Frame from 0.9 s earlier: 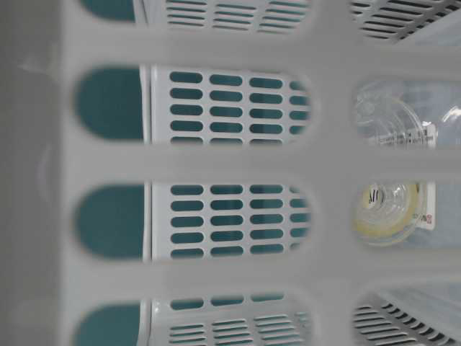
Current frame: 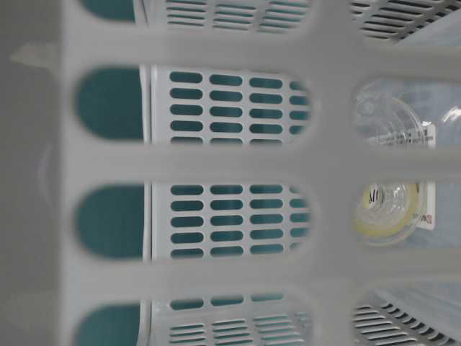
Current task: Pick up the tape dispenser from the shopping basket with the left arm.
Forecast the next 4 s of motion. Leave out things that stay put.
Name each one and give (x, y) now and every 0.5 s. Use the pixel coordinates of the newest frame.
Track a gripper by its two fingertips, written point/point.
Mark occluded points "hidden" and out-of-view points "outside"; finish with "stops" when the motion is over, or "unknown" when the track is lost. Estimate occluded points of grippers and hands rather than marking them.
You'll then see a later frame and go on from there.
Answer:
clear tape dispenser with yellow tape: (390, 167) (390, 167) (390, 167) (375, 179) (366, 186) hidden (61, 153) (66, 155) (71, 157)
black robot gripper: outside (153, 212)/(145, 199) (316, 186)/(305, 177) (357, 196)/(349, 183) (382, 202)/(375, 186) outside outside outside outside

